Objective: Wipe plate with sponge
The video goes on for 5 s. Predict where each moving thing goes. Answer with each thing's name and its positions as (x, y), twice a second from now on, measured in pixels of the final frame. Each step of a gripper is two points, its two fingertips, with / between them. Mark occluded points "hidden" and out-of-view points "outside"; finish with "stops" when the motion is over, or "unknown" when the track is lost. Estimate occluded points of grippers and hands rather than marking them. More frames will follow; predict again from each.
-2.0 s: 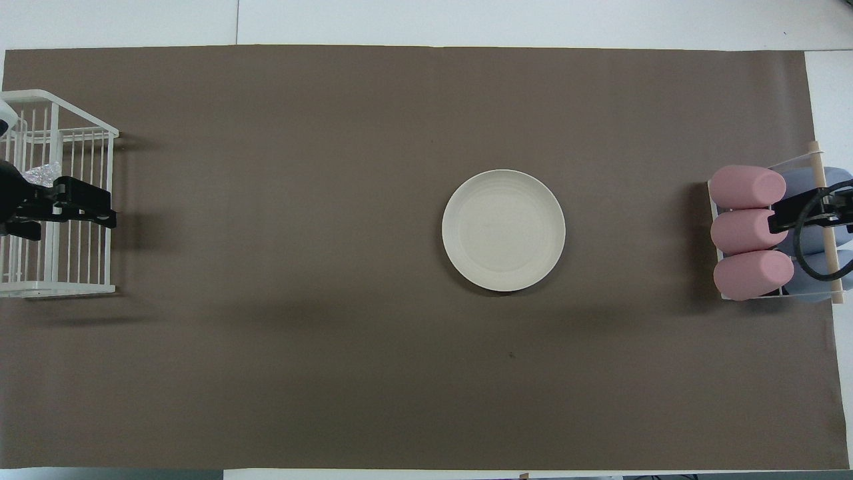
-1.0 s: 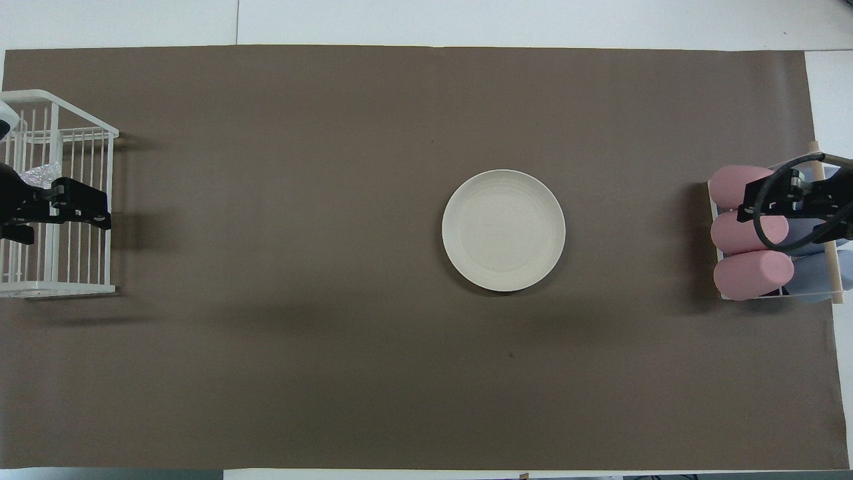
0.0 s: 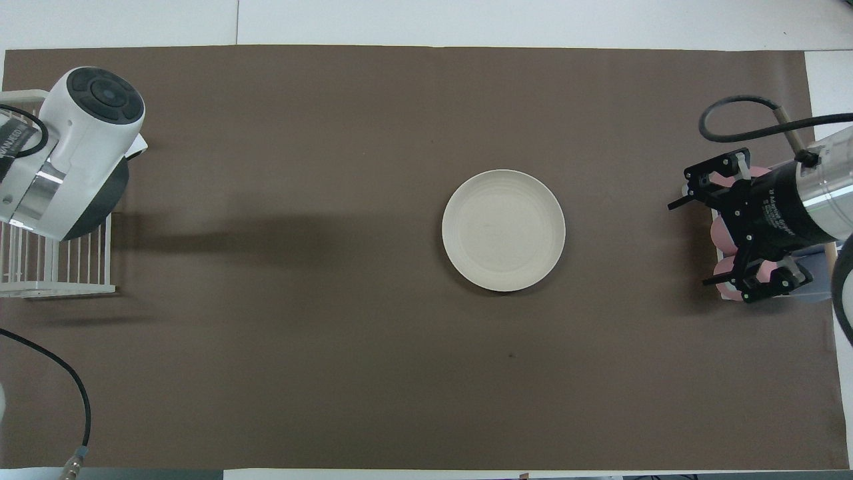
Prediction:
silver mesh sponge: hidden hidden hidden (52, 225) (113, 234) (205, 242) (279, 273) (334, 295) (370, 306) (376, 312) (381, 318)
robot's left gripper: (75, 207)/(2, 193) (69, 202)/(5, 188) (36, 194)/(32, 193) (51, 201)/(48, 201) (100, 218)/(98, 219) (182, 224)/(181, 226) (251, 280)/(251, 281) (308, 295)/(308, 296) (341, 308)/(341, 309) (350, 315)/(351, 316) (353, 318)/(353, 318)
robot's right gripper: (712, 274)/(678, 205) (641, 295)/(615, 223) (616, 282)/(599, 208) (588, 288)/(571, 213) (594, 288)/(577, 215) (558, 302)/(549, 226) (541, 300)/(530, 224) (541, 300)/(530, 225) (528, 304)/(516, 228) (467, 324)/(455, 247) (384, 359)/(383, 284)

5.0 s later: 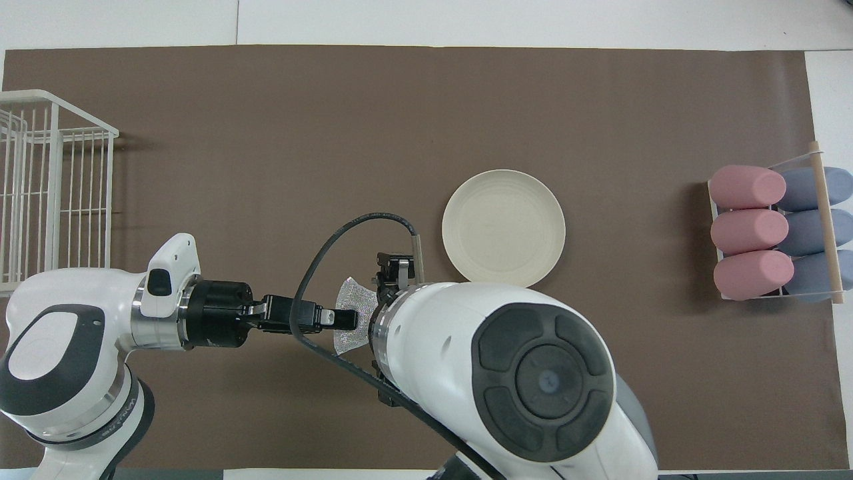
silver mesh sponge: (381, 317) (380, 321) (377, 324) (376, 327) (372, 328) (371, 330) (395, 312) (431, 268) (487, 258) (493, 268) (512, 260)
robot's left gripper: (353, 318)/(353, 318) (352, 321)/(353, 321) (351, 325)/(351, 325) (350, 327)/(350, 327) (350, 328)/(350, 329) (349, 331)/(349, 331) (339, 330)/(336, 339) (323, 334)/(312, 343) (286, 325)/(263, 333) (229, 320)/(195, 325) (193, 319)/(147, 320)
robot's right gripper: (383, 357)/(382, 282) (416, 373)/(410, 299) (417, 366)/(412, 292) (399, 361)/(397, 293) (394, 353)/(393, 316) (393, 338)/(393, 330) (412, 322)/(411, 316) (448, 255)/(446, 251) (506, 249)/(503, 246) (505, 265)/(503, 261) (526, 251)/(524, 247)

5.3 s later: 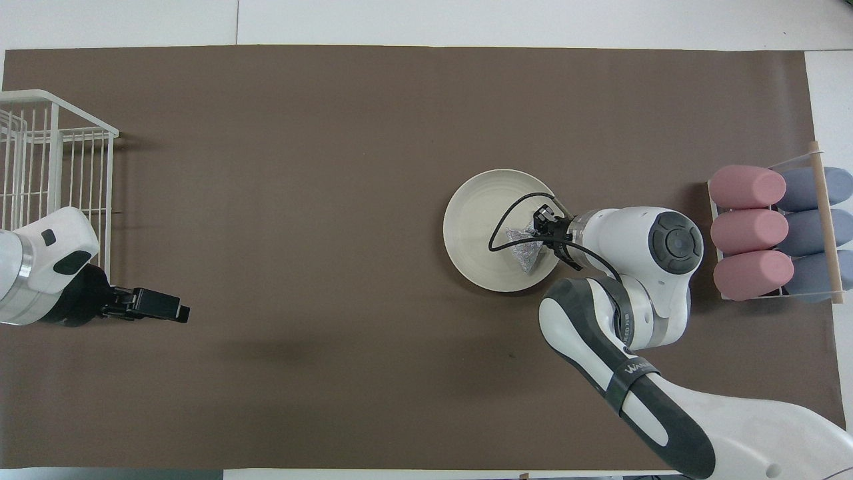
silver mesh sponge: (528, 248) (470, 260) (488, 242) (499, 238) (473, 251) (470, 261) (470, 283) (434, 310) (380, 333) (377, 325) (377, 323)
robot's left gripper: (183, 314)/(134, 314) (176, 310)/(127, 311) (175, 310)/(126, 311) (176, 309)/(126, 310) (176, 309)/(126, 309) (176, 309)/(127, 309) (211, 301)/(170, 309) (254, 279)/(236, 304) (300, 259)/(297, 295) (355, 272)/(345, 305) (369, 284)/(359, 315)
robot's right gripper: (542, 236)/(539, 233) (489, 249)/(487, 245) (498, 236)/(496, 233) (519, 226)/(517, 222) (477, 247)/(475, 244) (481, 254)/(479, 250) (499, 266)/(497, 261) (454, 314)/(453, 308) (408, 336)/(407, 330) (405, 326)/(404, 320) (406, 324)/(405, 318)

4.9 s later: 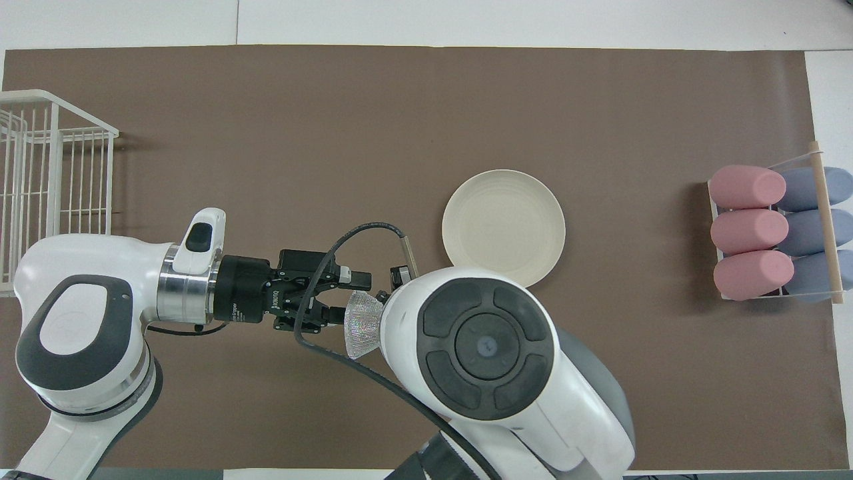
silver mesh sponge: (377, 324) (377, 321) (380, 320) (369, 319) (298, 299) (213, 292) (163, 297) hidden hidden hidden hidden
robot's left gripper: (368, 280)/(357, 313) (367, 301)/(364, 310) (365, 304)/(365, 306) (347, 302)/(347, 304) (277, 279)/(276, 281) (204, 269)/(202, 271) (106, 271)/(103, 272) (9, 205)/(6, 206) (24, 183)/(21, 184) (38, 182)/(36, 182) (39, 180)/(32, 180)
robot's right gripper: (406, 324)/(405, 318) (406, 323)/(405, 317) (417, 325)/(411, 301) (520, 318)/(487, 251) (657, 288)/(599, 239) (751, 247)/(681, 227) (782, 195)/(709, 201) (793, 202)/(721, 209) (807, 219)/(735, 225) (827, 220)/(755, 224) (829, 219)/(757, 223)

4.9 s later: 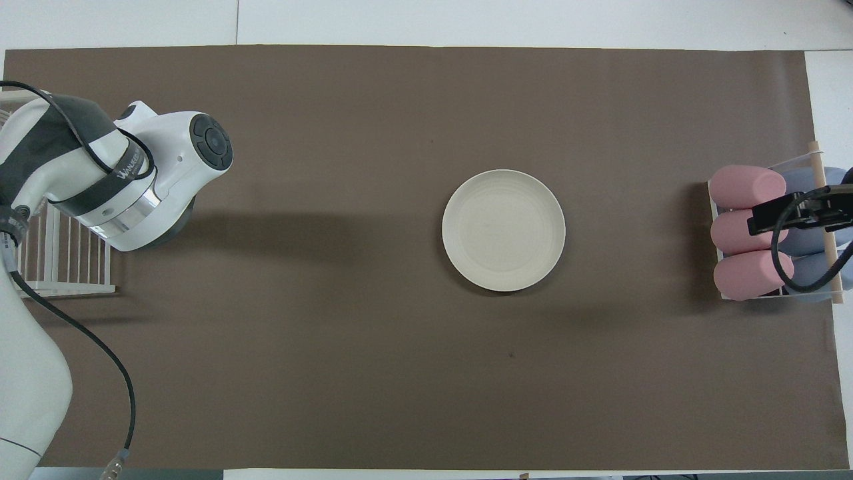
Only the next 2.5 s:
robot's left gripper: (37, 180)/(34, 181) (63, 176)/(11, 181) (73, 174)/(7, 181) (61, 177)/outside (77, 224)/(2, 253) (97, 237)/(23, 255)

